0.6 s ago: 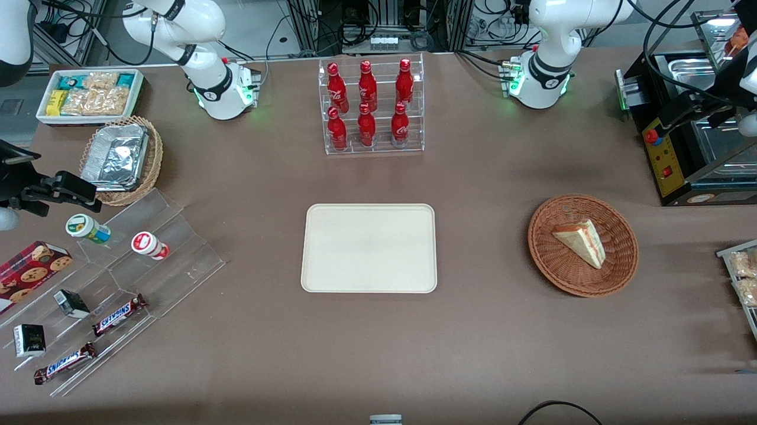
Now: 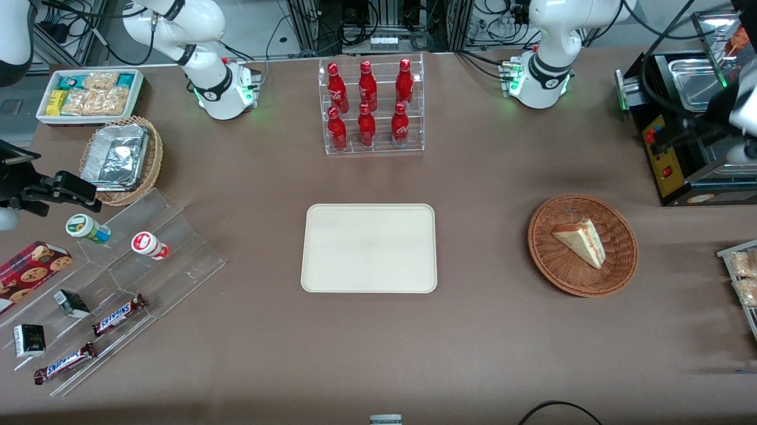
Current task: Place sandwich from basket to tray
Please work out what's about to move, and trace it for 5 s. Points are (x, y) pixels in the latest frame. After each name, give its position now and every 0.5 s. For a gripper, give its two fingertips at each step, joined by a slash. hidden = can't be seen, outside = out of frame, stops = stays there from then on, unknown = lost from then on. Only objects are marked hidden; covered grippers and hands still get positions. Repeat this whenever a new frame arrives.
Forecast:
triangular sandwich: (582, 242) (582, 242) (582, 242) (582, 242) (582, 242) (582, 242) (582, 240) (571, 232) (497, 238) (433, 245) (411, 249)
gripper: (655, 148)/(702, 140) (632, 227)/(660, 202) (606, 250)/(621, 221) (589, 253)/(600, 225) (583, 248)/(595, 220) (578, 244)/(587, 224) (579, 236)/(581, 231) (571, 218)/(577, 212) (484, 214)/(491, 211) (425, 223)/(432, 221) (405, 231)/(413, 229)

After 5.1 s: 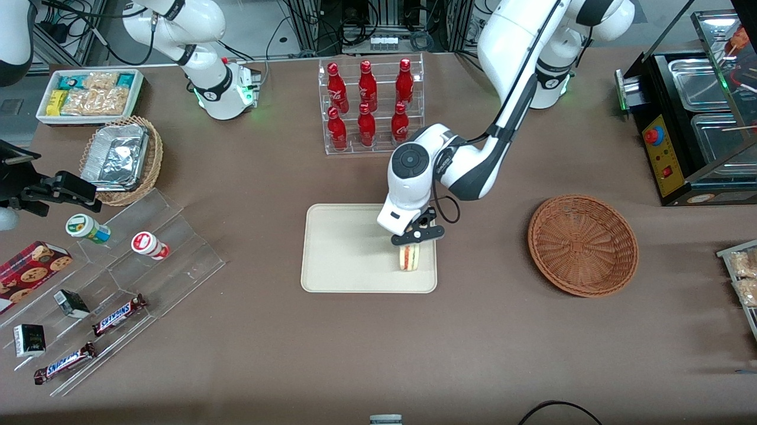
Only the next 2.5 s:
gripper: (405, 232)/(413, 230) (399, 234)/(415, 231) (395, 239)/(426, 232) (449, 234)/(486, 218) (545, 190)/(585, 169) (617, 176)/(657, 157)

